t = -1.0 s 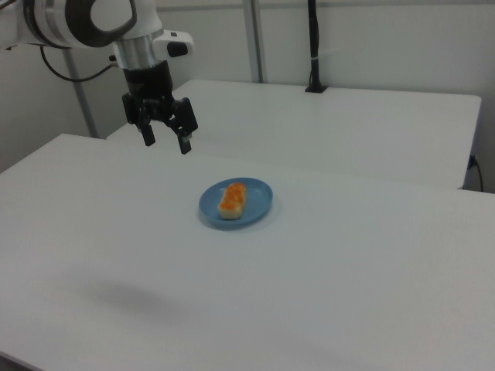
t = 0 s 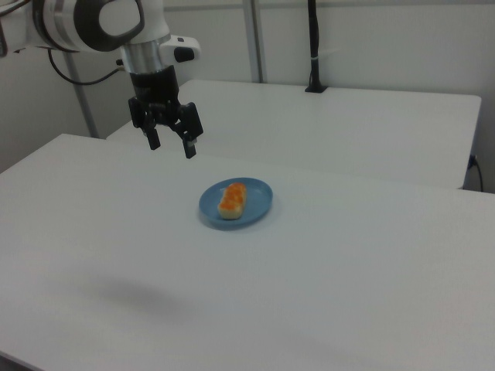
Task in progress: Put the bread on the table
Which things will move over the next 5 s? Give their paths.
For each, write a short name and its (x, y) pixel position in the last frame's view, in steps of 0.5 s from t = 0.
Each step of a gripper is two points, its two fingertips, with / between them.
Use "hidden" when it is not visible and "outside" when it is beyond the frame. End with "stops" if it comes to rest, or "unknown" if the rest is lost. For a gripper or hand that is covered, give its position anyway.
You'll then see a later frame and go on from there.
orange-topped bread roll: (233, 201) (233, 201) (233, 201) (233, 201) (221, 197) (191, 188) (160, 179) (143, 188) (129, 200) (127, 204) (128, 205)
gripper: (191, 156)/(158, 149) (226, 165)/(194, 161) (238, 188)/(209, 183) (240, 202)/(214, 195) (237, 209)/(220, 206) (226, 187)/(217, 186) (166, 185)/(158, 183) (124, 201)/(117, 198) (126, 206)/(116, 203) (131, 209)/(111, 202) (149, 182)/(132, 174)

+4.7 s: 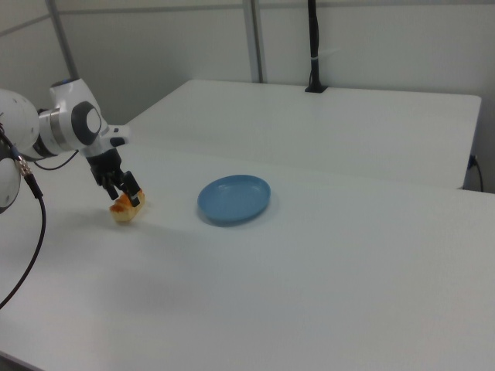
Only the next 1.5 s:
gripper: (135, 205)/(116, 199) (159, 166)/(144, 156) (181, 139)/(155, 128) (201, 144)/(168, 135)

